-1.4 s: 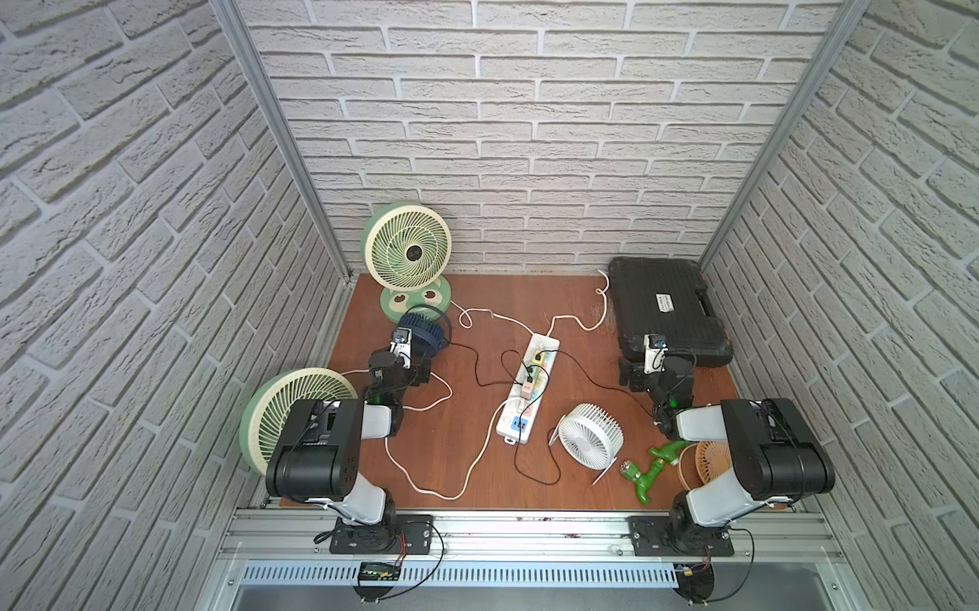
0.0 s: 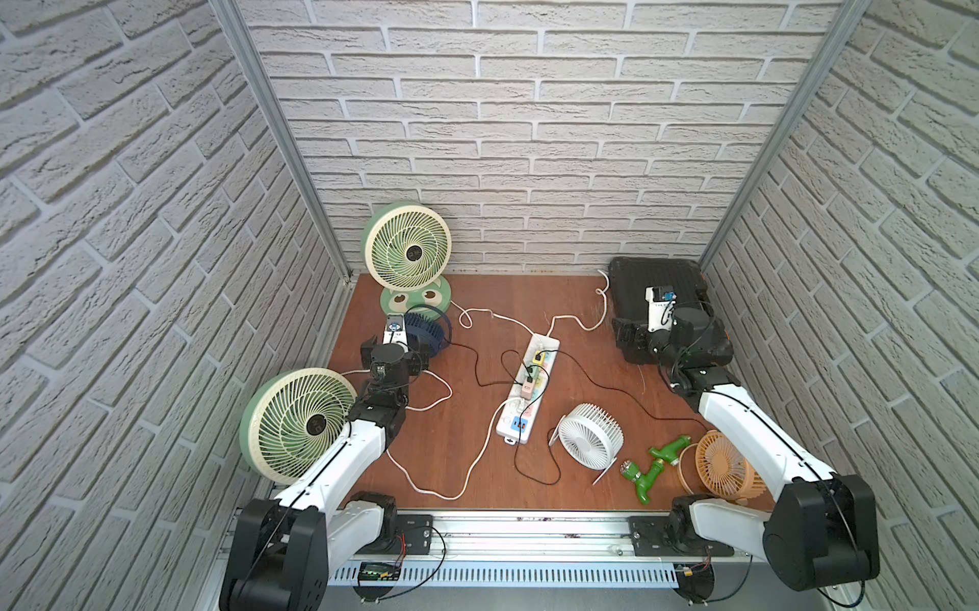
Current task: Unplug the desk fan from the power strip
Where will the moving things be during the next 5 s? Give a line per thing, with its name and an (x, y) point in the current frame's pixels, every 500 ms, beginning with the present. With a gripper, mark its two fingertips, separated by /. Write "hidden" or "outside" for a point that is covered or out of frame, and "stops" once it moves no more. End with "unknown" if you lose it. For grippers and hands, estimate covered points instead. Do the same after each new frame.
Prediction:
robot's left gripper: (379, 338)/(418, 338) (424, 338)/(464, 340) (449, 364)/(486, 368) (481, 384)/(513, 393) (497, 390)/(523, 396) (507, 388)/(529, 393) (512, 393)/(523, 396) (514, 394)/(525, 397) (515, 398)/(528, 402) (518, 403)/(526, 406) (520, 405)/(524, 407)
robot's right gripper: (613, 321)/(648, 318) (577, 341)/(603, 343) (566, 359)/(574, 361) (554, 372)/(555, 372) (541, 381)/(541, 381) stops

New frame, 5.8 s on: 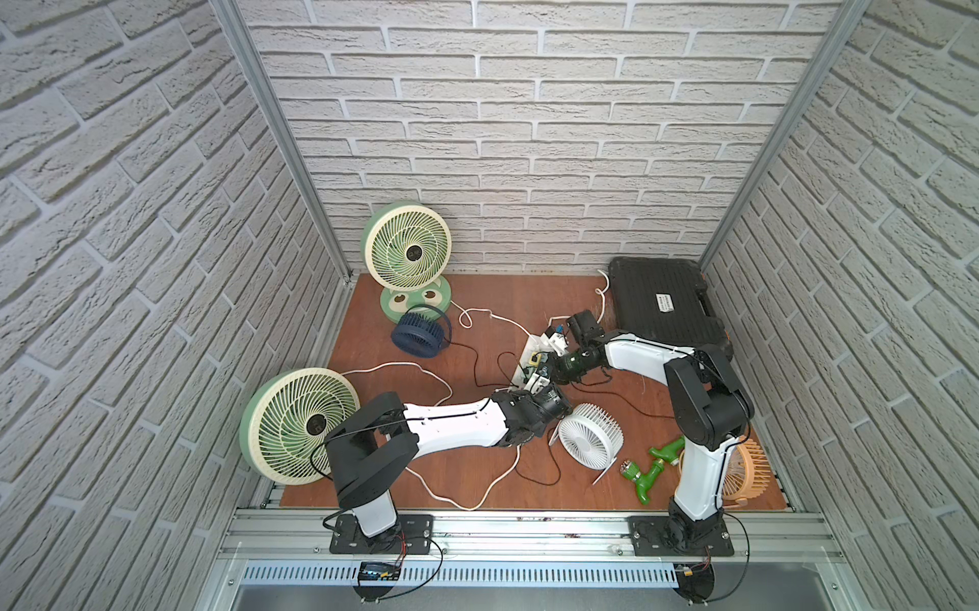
robot's left gripper: (526, 404)/(530, 406) (520, 401)/(524, 402) (489, 387)/(494, 387) (405, 385)/(410, 384) (398, 409)/(402, 407) (394, 405)/(409, 399) (425, 377)/(443, 374) (498, 369)/(517, 374) (516, 378)/(533, 385) (519, 383)/(531, 388) (521, 385)/(530, 389)

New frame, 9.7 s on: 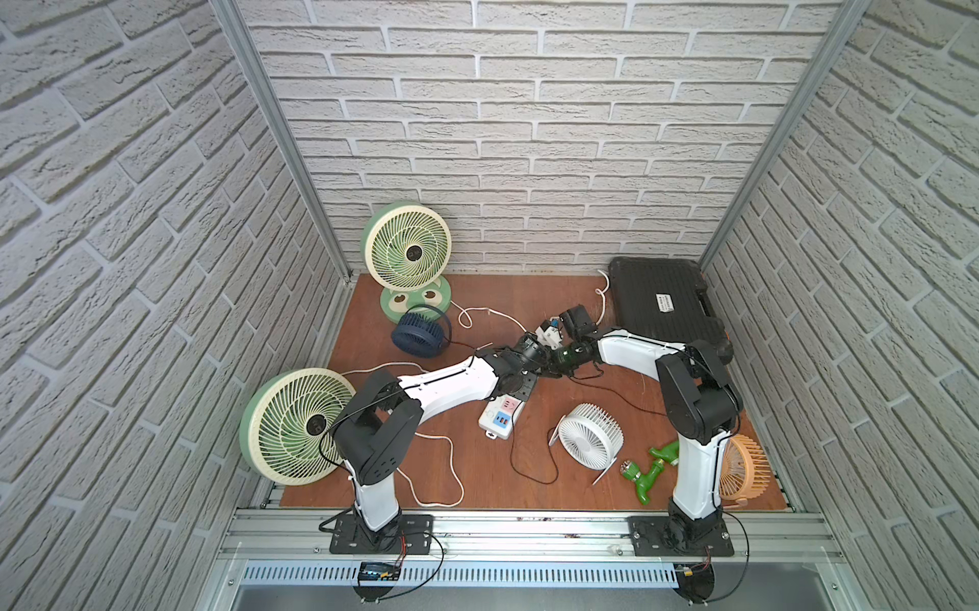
robot's left gripper: (514, 382)/(523, 386) (517, 378)/(526, 383) (511, 373)/(520, 378) (465, 345)/(475, 347) (455, 351)/(465, 353) (452, 353)/(461, 355) (449, 352)/(463, 354) (451, 342)/(467, 344) (481, 341)/(497, 345) (508, 358)/(524, 365) (506, 365)/(522, 371)

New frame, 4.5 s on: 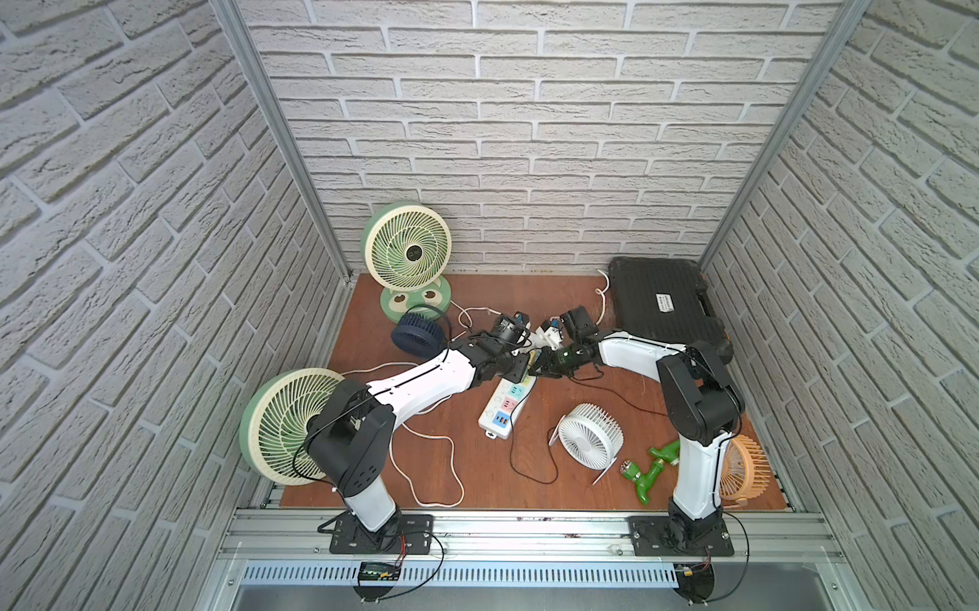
robot's left gripper: (508, 358)/(524, 365) (506, 365)/(522, 371) (514, 369)/(525, 373) (516, 369)/(525, 372) (518, 369)/(527, 373) (516, 368)/(526, 371) (516, 366)/(525, 370) (519, 365)/(528, 369) (513, 367)/(522, 370) (519, 381)/(529, 385) (535, 405)/(544, 411)

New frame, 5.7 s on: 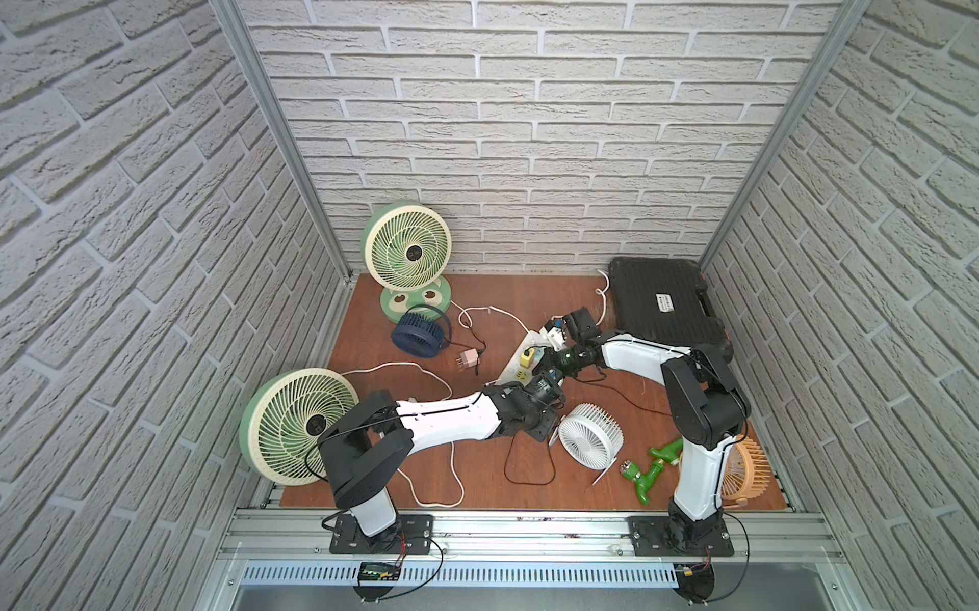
robot's left gripper: (538, 415)/(548, 421) (533, 408)/(548, 419) (515, 377)/(532, 386) (496, 370)/(518, 377) (500, 368)/(523, 377) (505, 363)/(529, 372) (514, 353)/(534, 361) (522, 356)/(531, 359) stops
robot's right gripper: (533, 374)/(534, 374) (535, 377)/(536, 377) (542, 373)/(542, 373) (542, 358)/(542, 358) (540, 355)/(541, 355) stops

